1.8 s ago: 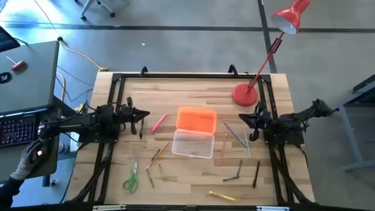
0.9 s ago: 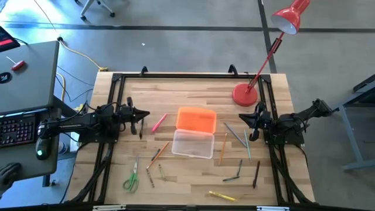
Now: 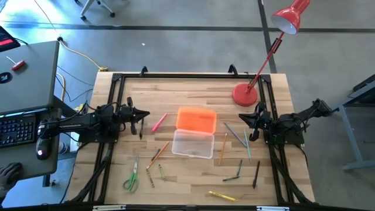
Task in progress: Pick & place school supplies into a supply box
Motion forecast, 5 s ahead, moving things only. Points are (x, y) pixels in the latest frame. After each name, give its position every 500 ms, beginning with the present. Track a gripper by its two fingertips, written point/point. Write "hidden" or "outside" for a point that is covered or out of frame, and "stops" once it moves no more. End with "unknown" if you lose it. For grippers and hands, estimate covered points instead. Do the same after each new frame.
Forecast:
robot's left gripper: (150, 113)/(150, 114) (150, 113)/(150, 114) (150, 113)/(150, 114) (150, 113)/(150, 114) (150, 113)/(150, 114) (150, 114)/(150, 115) (147, 104)/(147, 105) (148, 110)/(148, 111) (147, 103)/(147, 104) stops
robot's right gripper: (238, 116)/(238, 116) (238, 116)/(238, 116) (238, 116)/(238, 116) (238, 116)/(238, 116) (238, 116)/(238, 116) (238, 116)/(238, 116) (238, 115)/(238, 115) (238, 116)/(238, 116) (240, 115)/(240, 115) (234, 114)/(235, 112) (227, 120)/(230, 116)

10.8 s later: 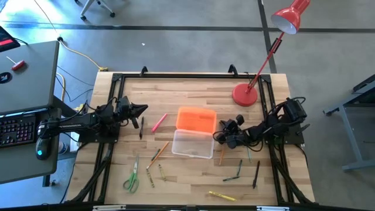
robot's left gripper: (148, 106)/(148, 107) (148, 106)/(148, 107) (147, 106)/(148, 107) (148, 106)/(148, 107) (148, 107)/(148, 108) (146, 103)/(147, 105) (154, 106)/(155, 109) (161, 112)/(163, 114) (163, 116)/(165, 118) (166, 115)/(168, 117) (170, 111)/(172, 114)
robot's right gripper: (223, 123)/(223, 122) (218, 121)/(218, 121) (188, 132)/(188, 132) (177, 140)/(177, 140) (175, 138)/(176, 137) (174, 138)/(174, 135) (173, 136)/(173, 133) (174, 130)/(175, 127) (173, 124)/(174, 121) stops

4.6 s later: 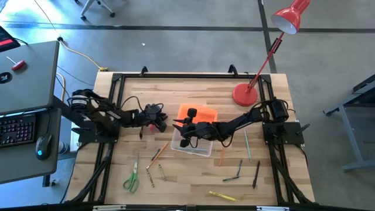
pink highlighter: (154, 122) (152, 119) (151, 118) (149, 121) (147, 123) hidden (167, 123) (185, 133) (194, 141) (195, 145) (195, 145)
robot's left gripper: (166, 115)/(168, 117) (169, 109)/(171, 112) (152, 111)/(155, 112) (149, 112)/(153, 113) (150, 110)/(154, 110) (152, 111)/(152, 111) (178, 112)/(179, 113) (198, 136)/(198, 137) (207, 139)/(207, 143) (185, 124)/(185, 128) (148, 120)/(151, 124)
robot's right gripper: (173, 124)/(174, 121) (173, 124)/(174, 121) (174, 125)/(175, 122) (174, 125)/(175, 122) (174, 126)/(174, 123) (173, 127)/(173, 124) (187, 120)/(188, 118) (202, 123)/(203, 120) (204, 125)/(205, 121) (205, 125)/(206, 122) (204, 128)/(205, 125)

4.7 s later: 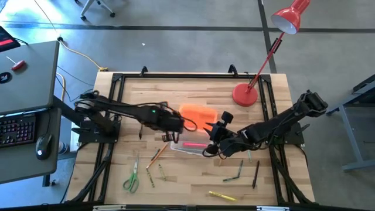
black pen: (141, 128) hidden (141, 128) (142, 127) (142, 127) (142, 127) hidden hidden (187, 141) stops
robot's left gripper: (168, 119)/(169, 123) (145, 126)/(148, 129) (138, 122)/(142, 124) (141, 122)/(144, 123) (141, 118)/(144, 119) (145, 118)/(146, 118) (175, 125)/(176, 126) (193, 133)/(194, 135) (199, 136)/(199, 139) (201, 136)/(201, 139) (201, 139)/(201, 142)
robot's right gripper: (204, 126)/(206, 123) (203, 129)/(205, 125) (203, 128)/(205, 125) (203, 126)/(204, 123) (203, 126)/(204, 122) (203, 126)/(204, 122) (202, 126)/(203, 122) (204, 125)/(206, 122) (220, 130)/(222, 128) (238, 140)/(240, 138) (244, 143)/(247, 141)

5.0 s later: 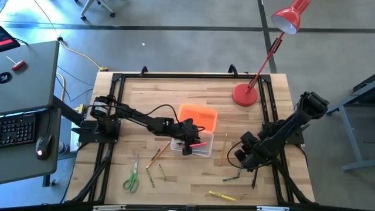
robot's left gripper: (201, 139)/(201, 142) (201, 139)/(201, 142) (201, 139)/(201, 142) (201, 139)/(201, 141) (201, 138)/(201, 141) (186, 113)/(186, 113) (174, 108)/(175, 110) (172, 107)/(173, 108) stops
robot's right gripper: (244, 143)/(247, 141) (245, 139)/(247, 137) (241, 135)/(244, 134) (235, 131)/(237, 129) (237, 126)/(237, 126) (227, 128)/(227, 128) (207, 118)/(207, 118) (179, 127)/(179, 127) (175, 130)/(175, 130) (179, 134)/(179, 134) (180, 138)/(180, 134)

